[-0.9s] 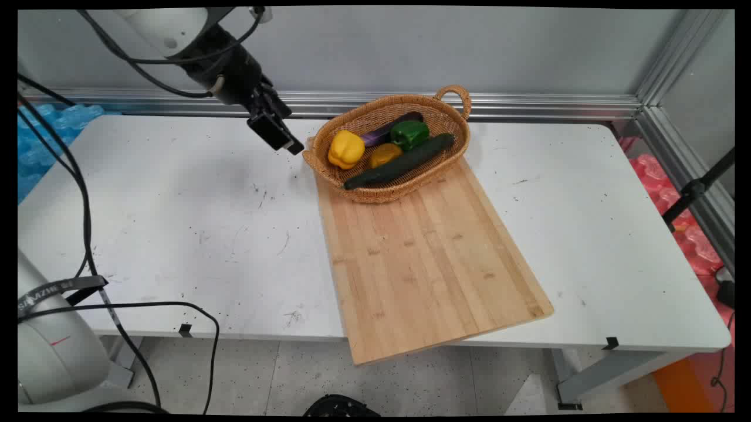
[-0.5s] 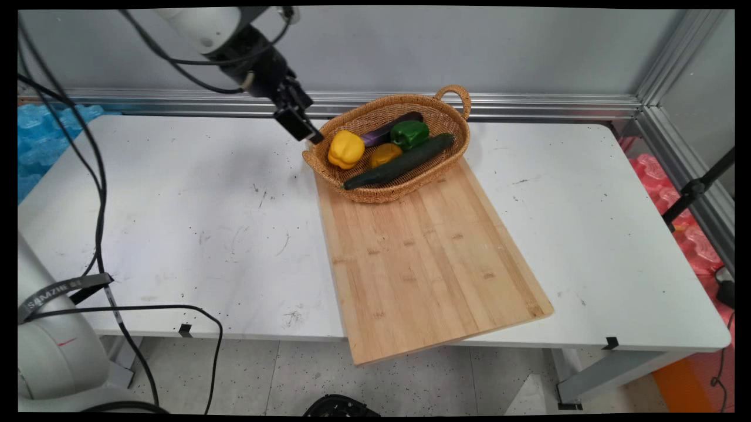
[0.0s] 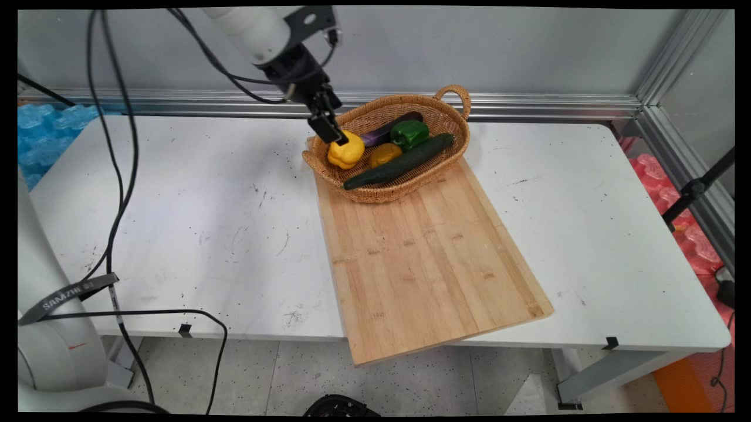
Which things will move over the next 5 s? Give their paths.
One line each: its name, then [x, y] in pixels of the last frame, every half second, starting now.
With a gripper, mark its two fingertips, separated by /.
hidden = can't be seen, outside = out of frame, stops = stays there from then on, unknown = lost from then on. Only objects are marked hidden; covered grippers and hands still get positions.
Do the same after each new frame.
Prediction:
brown potato: [386, 157] [386, 157] [388, 157] [389, 156] [390, 154] [391, 152] [388, 134] [385, 112] [403, 121] [426, 149] [449, 188]
black robot gripper: [339, 143]/[345, 138] [356, 155]/[361, 144] [365, 164]/[375, 147] [374, 173]/[388, 150] [374, 173]/[388, 148] [374, 172]/[388, 146] [375, 158]/[388, 131] [375, 140]/[387, 114] [394, 151]/[404, 123] [422, 183]/[428, 152] [450, 222]/[452, 188]

